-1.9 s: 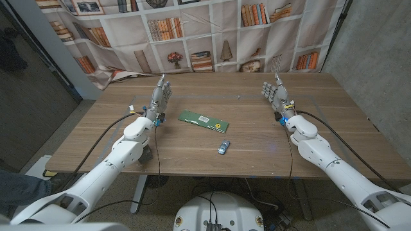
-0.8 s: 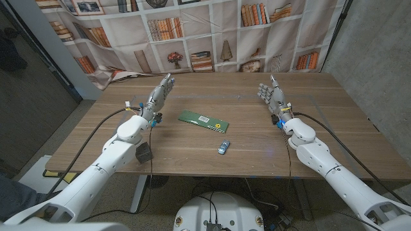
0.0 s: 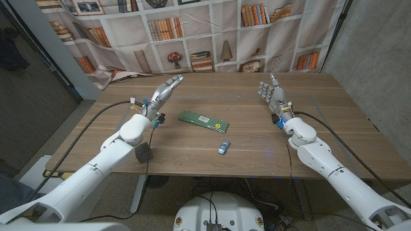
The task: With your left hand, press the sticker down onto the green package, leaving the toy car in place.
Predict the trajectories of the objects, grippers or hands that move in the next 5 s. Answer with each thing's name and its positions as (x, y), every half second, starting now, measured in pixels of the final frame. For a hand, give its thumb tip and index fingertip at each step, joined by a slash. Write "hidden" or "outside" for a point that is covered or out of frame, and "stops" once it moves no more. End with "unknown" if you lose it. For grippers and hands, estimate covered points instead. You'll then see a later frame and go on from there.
left robot hand: (182, 78)/(180, 75) (191, 82)/(187, 76) (197, 85)/(193, 77) (203, 89)/(199, 78) (210, 93)/(204, 80) (214, 98)/(208, 85) (218, 102)/(211, 92) (221, 108)/(212, 98) (222, 113)/(212, 105) (223, 117)/(212, 111) (224, 120)/(213, 117)

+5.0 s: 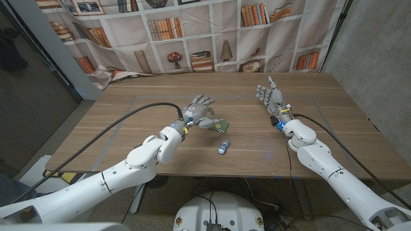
left robot hand: (224, 120)/(213, 117) (225, 124)/(214, 120) (226, 127)/(216, 122) (226, 128)/(217, 124) (227, 130)/(218, 125) (227, 132)/(218, 125) stops

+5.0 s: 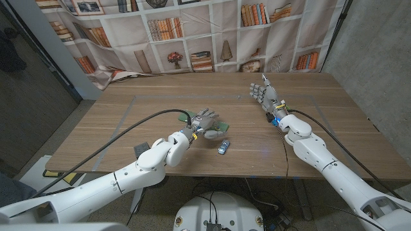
left robot hand: (227, 134)/(218, 126) (226, 134)/(218, 126) (226, 134)/(217, 127) (225, 134)/(217, 127) (225, 134)/(217, 127) (227, 135)/(218, 127) (228, 135)/(219, 127) (229, 135)/(220, 127) (227, 130)/(220, 125) (225, 125)/(219, 120) (223, 118)/(217, 103)

